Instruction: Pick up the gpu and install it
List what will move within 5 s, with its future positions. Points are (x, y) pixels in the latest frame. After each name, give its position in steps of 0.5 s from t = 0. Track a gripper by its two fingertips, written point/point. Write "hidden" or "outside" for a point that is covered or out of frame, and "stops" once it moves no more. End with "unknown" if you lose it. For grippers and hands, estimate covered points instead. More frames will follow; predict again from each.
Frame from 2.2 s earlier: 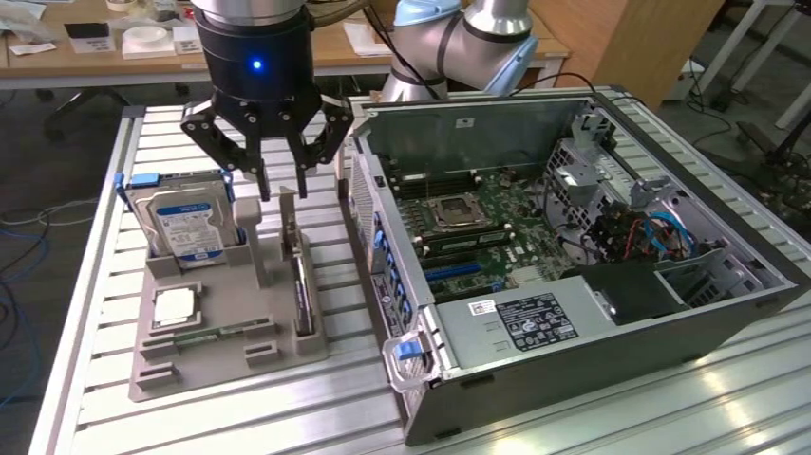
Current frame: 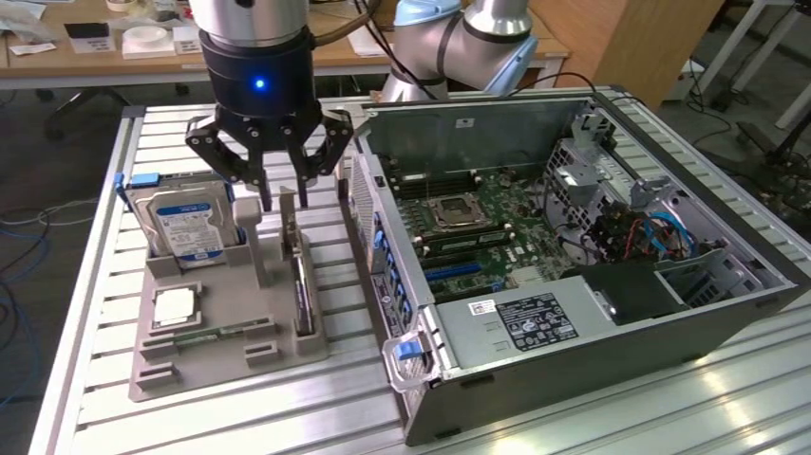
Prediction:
gripper: (302, 203)/(269, 206) (302, 208)/(270, 210) (302, 210)/(270, 212) (303, 213)/(271, 216) (303, 213)/(271, 216) (303, 214)/(271, 217) (303, 216)/(271, 219) (303, 220)/(272, 223) (303, 223)/(272, 226) (304, 226)/(273, 229) (304, 231)/(274, 234)

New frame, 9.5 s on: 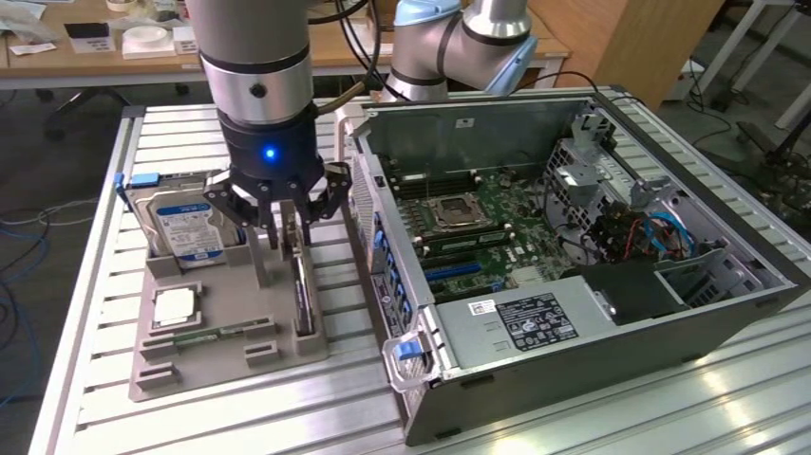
gripper: (305, 241)/(276, 244) (305, 241)/(276, 244) (305, 243)/(276, 246) (306, 247)/(277, 250) (306, 250)/(277, 253) (306, 251)/(278, 254) (308, 252)/(279, 255) (308, 255)/(279, 258) stops

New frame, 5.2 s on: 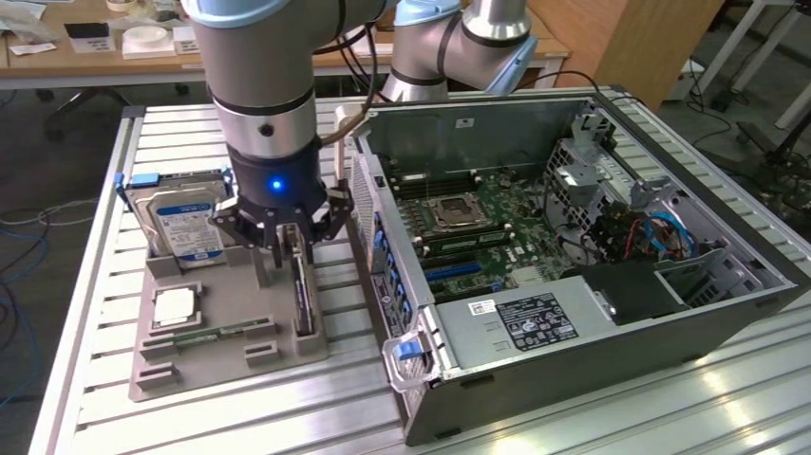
gripper: (308, 259)/(280, 262) (308, 261)/(280, 264) (308, 262)/(280, 265) (309, 263)/(281, 266) (310, 264)/(282, 267) (310, 267)/(282, 270) (311, 270)/(283, 273) (311, 274)/(284, 277) (311, 276)/(284, 279) stops

